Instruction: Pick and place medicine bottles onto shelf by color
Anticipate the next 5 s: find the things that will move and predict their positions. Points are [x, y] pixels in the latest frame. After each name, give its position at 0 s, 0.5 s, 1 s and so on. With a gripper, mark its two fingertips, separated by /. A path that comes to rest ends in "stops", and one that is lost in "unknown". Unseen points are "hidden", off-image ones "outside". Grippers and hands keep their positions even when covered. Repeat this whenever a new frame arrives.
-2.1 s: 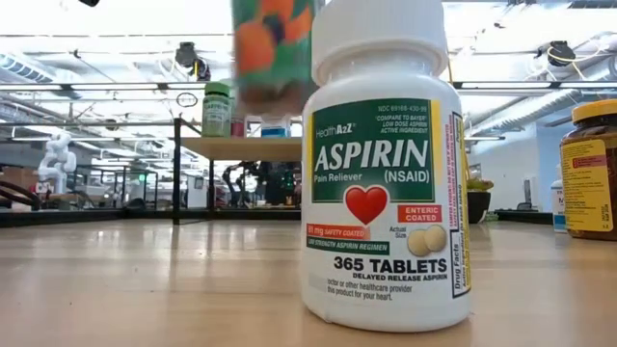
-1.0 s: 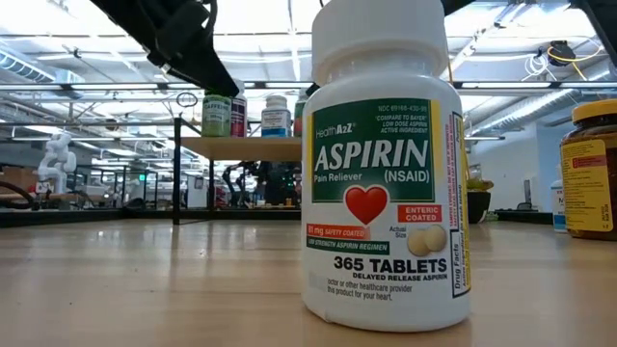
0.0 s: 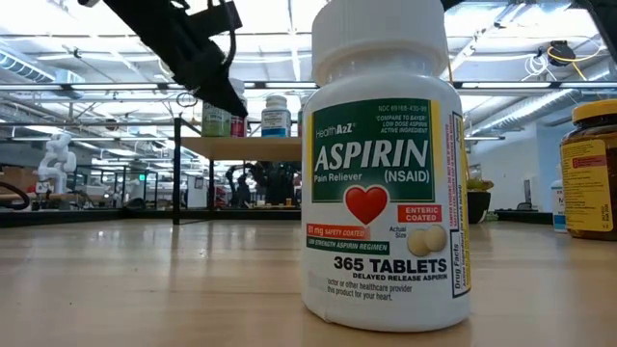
white aspirin bottle: [385, 166] [385, 166] [385, 166] [385, 166] [385, 166] [385, 166] [390, 146] [412, 73] [376, 76] [325, 98] [315, 110]
robot's left gripper: [249, 90]/[256, 93] [278, 69]/[267, 55] [296, 54]/[291, 32] [345, 63]/[340, 37] outside [448, 5]/outside outside outside [353, 4]/outside [324, 62]/[335, 56] [323, 89]/[335, 85]
robot's right gripper: [320, 84]/[323, 93] [357, 40]/[370, 58] [341, 31]/[348, 49] [349, 8]/[348, 26] outside/[361, 3] outside outside outside outside outside outside

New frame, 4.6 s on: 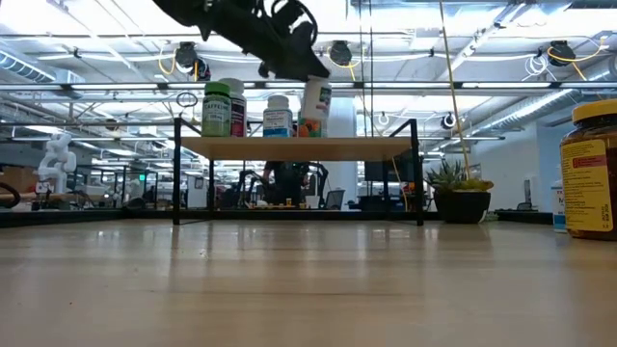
white aspirin bottle: [315, 102] [315, 112] stops
robot's left gripper: [322, 68]/[333, 62] [322, 91]/[334, 86] [317, 93]/[332, 89] [312, 83]/[328, 78] [339, 57]/[354, 37] [471, 49]/[499, 16] [558, 33]/[602, 1] [582, 77]/outside [584, 85]/outside [597, 77]/outside [584, 75]/[610, 57]

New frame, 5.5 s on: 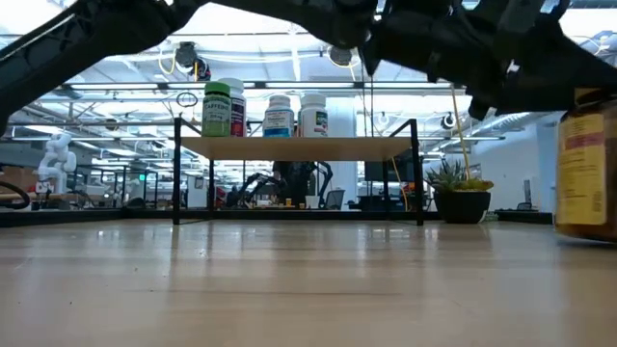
amber bottle with yellow cap: [604, 162] [615, 164] [615, 166] [610, 163] [605, 161] [605, 161] [605, 161] [604, 161] [575, 152] [434, 105] [319, 77]
robot's left gripper: [597, 63]/outside [606, 55]/outside [607, 59]/outside [545, 72]/[573, 50] [516, 55]/[552, 37] [565, 45]/outside [584, 38]/outside [607, 53]/outside [579, 63]/outside [406, 28]/[426, 18] [332, 35]/[340, 25]

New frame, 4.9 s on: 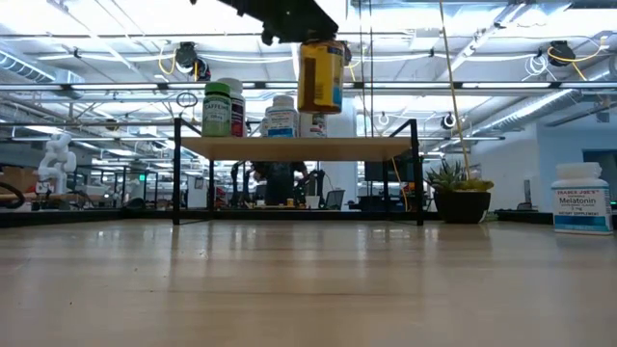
amber bottle with yellow cap: [321, 68] [315, 96] [314, 101] stops
white melatonin bottle: [581, 199] [581, 199] [581, 199] [581, 199] [581, 199] [581, 199] [581, 199] [581, 199] [581, 199] [574, 194] [503, 127]
robot's left gripper: [332, 26]/[343, 16] [327, 60]/[335, 51] [323, 66]/[333, 57] [317, 69]/[329, 62] [317, 57]/[331, 48] [299, 24]/[312, 11] [279, 75]/[284, 68] [282, 70]/[287, 58] [280, 74]/[285, 62] [277, 72]/[283, 61] [279, 65]/[286, 54]
robot's right gripper: outside outside outside outside outside outside [438, 56]/[445, 62] [548, 136]/[555, 144] [561, 149]/[568, 154] [577, 162]/[581, 164] [512, 94]/[511, 102]

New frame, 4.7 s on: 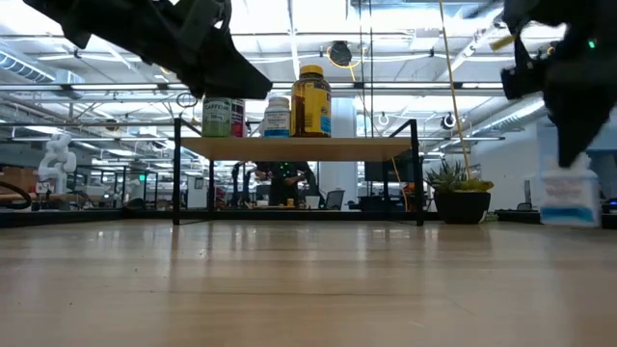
white melatonin bottle: [569, 191] [460, 85] [407, 98] [366, 111] [371, 121] [374, 122] [375, 121] [371, 124] [366, 125] stops
robot's right gripper: [568, 155]/[569, 158] [469, 61]/[467, 69] [394, 55]/[390, 56] [373, 100]/[369, 100] [377, 108]/[373, 108] [380, 109]/[375, 109] [385, 110]/[382, 111] [380, 113]/[375, 115] [372, 111]/[368, 113] [373, 107]/[368, 106] [378, 108]/[377, 110]

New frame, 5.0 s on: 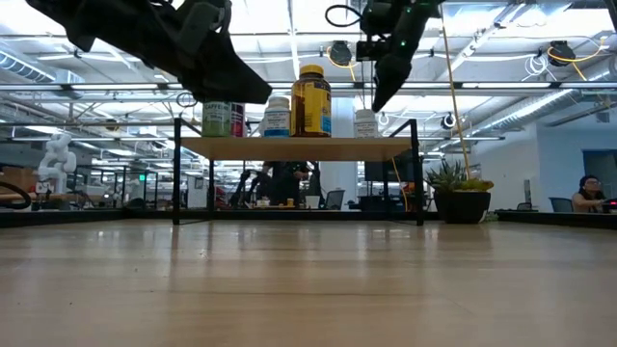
small pink bottle: hidden hidden hidden hidden hidden hidden hidden hidden hidden [496, 104] [411, 107]
robot's left gripper: [277, 76]/[283, 65] [278, 76]/[283, 66] [278, 78]/[284, 68] [277, 79]/[282, 71] [293, 43]/[297, 33] [297, 39]/[301, 29] [297, 40]/[301, 29] [297, 40]/[301, 31] [296, 44]/[300, 34] [296, 45]/[300, 34] [294, 50]/[298, 40]
robot's right gripper: [378, 108]/[377, 110] [366, 129]/[363, 127] [364, 126]/[361, 122] [378, 55]/[378, 57] outside/[431, 2] [614, 31]/[583, 55] outside outside outside [517, 71]/[510, 86] [372, 62]/[379, 69]

